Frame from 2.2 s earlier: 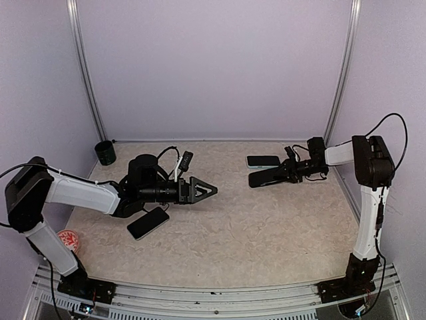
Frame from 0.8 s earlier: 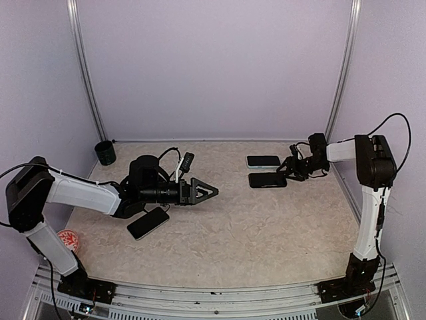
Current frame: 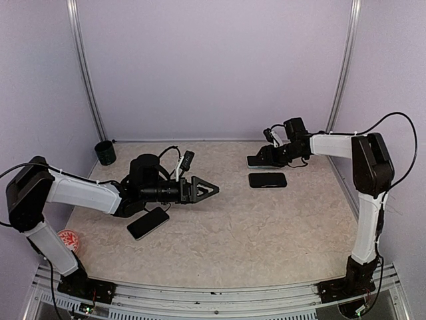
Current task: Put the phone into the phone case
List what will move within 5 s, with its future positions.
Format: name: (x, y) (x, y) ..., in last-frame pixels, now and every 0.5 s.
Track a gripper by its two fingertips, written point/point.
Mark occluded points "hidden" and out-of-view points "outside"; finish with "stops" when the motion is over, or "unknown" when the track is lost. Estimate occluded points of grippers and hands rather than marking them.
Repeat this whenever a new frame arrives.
black phone with silver edge: (148, 223) (148, 223) (148, 223) (148, 223) (148, 223) (148, 223) (148, 223) (150, 225) (156, 228) (170, 229) (188, 226)
robot's left gripper: (208, 192)/(218, 190) (207, 193)/(218, 190) (206, 193)/(217, 190) (182, 187)/(201, 181) (155, 196)/(177, 188) (134, 210)/(158, 202) (130, 219)/(153, 211) (133, 224)/(155, 214) (141, 229)/(163, 220) (159, 232)/(181, 225) (178, 233)/(200, 228)
robot's right gripper: (255, 161)/(265, 163) (245, 172)/(255, 174) (243, 174)/(253, 175) (244, 160)/(255, 161) (234, 176)/(246, 175) (228, 181)/(242, 179) (228, 181)/(242, 178) (228, 180)/(242, 177) (228, 180)/(242, 177) (228, 179)/(243, 177) (236, 180)/(252, 177)

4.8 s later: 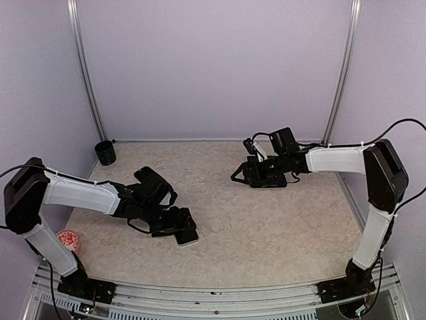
black phone with silver edge: (183, 227) (197, 223) (201, 214) stops
robot's left gripper: (173, 233)/(195, 227) (189, 231)/(211, 225) (203, 221)/(224, 214) (184, 196)/(203, 185) (163, 191)/(181, 179) (155, 193)/(173, 180) (149, 192)/(167, 178) (149, 192)/(167, 178) (147, 191)/(165, 177) (142, 169)/(162, 163) (148, 184)/(165, 185)
robot's right gripper: (232, 179)/(247, 176) (248, 176)/(265, 173) (251, 185)/(268, 178) (244, 188)/(257, 176) (231, 199)/(242, 181) (220, 214)/(226, 193) (215, 221)/(220, 200) (214, 224)/(218, 204) (213, 222)/(217, 205) (214, 223)/(217, 206) (216, 225)/(220, 208)

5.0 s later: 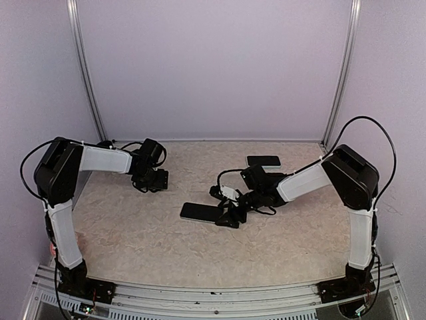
black phone case with camera cutout: (150, 179) (149, 180) (152, 180) (177, 174) (201, 186) (217, 196) (235, 202) (240, 207) stops
robot's left gripper: (148, 184)/(165, 184) (156, 186)/(164, 187) (165, 185)/(165, 185) (198, 172)/(198, 172) (218, 187)/(218, 187) (239, 199)/(239, 199) (255, 202)/(256, 202) (249, 201)/(261, 199) (218, 173)/(236, 166) (197, 180)/(218, 173) (180, 178)/(202, 170)
robot's right gripper: (216, 225)/(220, 208) (219, 226)/(223, 209) (222, 221)/(226, 203) (228, 208)/(234, 187) (237, 186)/(247, 164) (239, 184)/(250, 162) (242, 183)/(251, 159) (242, 183)/(251, 159) (238, 191)/(246, 166) (227, 218)/(232, 197) (220, 232)/(225, 213)

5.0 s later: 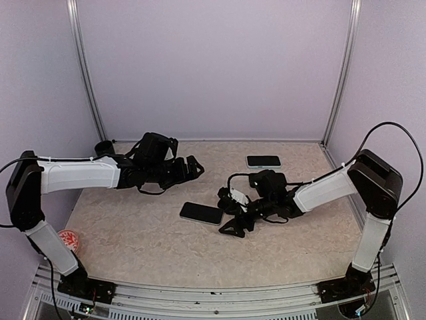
black phone case with camera cutout: (240, 207) (240, 205) (240, 201) (242, 200) stops
robot's left gripper: (181, 178)/(202, 170) (172, 179)/(193, 170) (171, 180)/(193, 172) (171, 180)/(192, 171) (170, 179)/(192, 170) (170, 180)/(191, 171) (168, 178)/(189, 168) (162, 180)/(183, 170) (161, 184)/(181, 173) (165, 186)/(183, 175) (166, 190)/(184, 179)
robot's right gripper: (220, 232)/(225, 213) (217, 232)/(224, 213) (214, 230)/(222, 209) (217, 229)/(222, 208) (215, 225)/(221, 204) (214, 222)/(218, 202) (212, 222)/(214, 204) (211, 222)/(212, 206) (213, 225)/(215, 210) (215, 217)/(218, 200) (215, 218)/(218, 201)

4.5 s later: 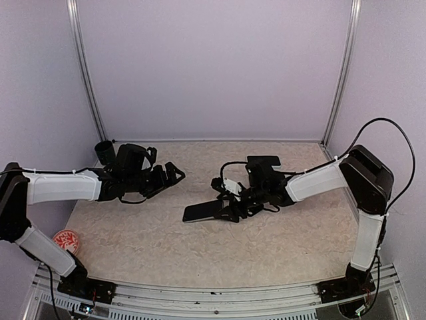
black phone with silver edge: (204, 211) (203, 215) (203, 219) (201, 221) (200, 221) (200, 220) (206, 223) (205, 203) (203, 199) stops
robot's left gripper: (165, 186)/(184, 175) (166, 190)/(184, 179) (166, 190)/(184, 179) (166, 191)/(184, 180) (165, 191)/(183, 180) (163, 189)/(181, 178) (163, 189)/(181, 178) (171, 193)/(188, 183) (190, 201)/(203, 192) (199, 202)/(208, 195) (203, 201)/(206, 198)
robot's right gripper: (215, 217)/(218, 200) (215, 219)/(218, 202) (217, 228)/(221, 212) (215, 231)/(218, 214) (208, 233)/(211, 212) (207, 230)/(209, 213) (212, 232)/(215, 215) (213, 216)/(217, 196) (211, 212)/(217, 191) stops

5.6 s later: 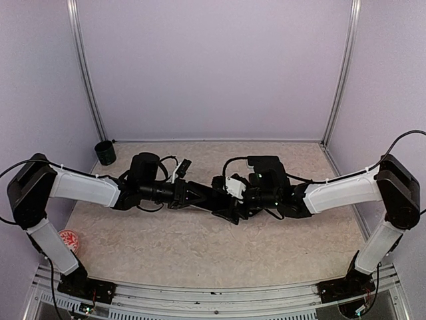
black phone with silver edge: (206, 198) (199, 190) (192, 185) (189, 182) (189, 181) (188, 180) (188, 181) (187, 181) (187, 180) (186, 181) (190, 196)
black phone case with camera cutout: (244, 200) (244, 200) (244, 200) (244, 200) (243, 200) (239, 202) (230, 207) (230, 207) (230, 208) (228, 210) (226, 214)
robot's left gripper: (204, 199)/(205, 198) (196, 191)/(196, 191) (188, 186)/(189, 186) (186, 183)/(187, 183) (185, 182)/(185, 181) (185, 182)/(185, 181) (184, 182)/(185, 181) (184, 182)/(185, 182) (183, 181)/(184, 181) (182, 181)/(183, 180) (188, 196)/(189, 196)
robot's right gripper: (213, 213)/(220, 186) (224, 193)/(239, 172) (240, 194)/(257, 187) (253, 203)/(267, 201) (256, 207)/(268, 207) (255, 205)/(261, 205) (249, 202)/(251, 202) (245, 201)/(251, 199) (247, 207)/(253, 206) (246, 209)/(250, 208) (239, 206)/(245, 205)

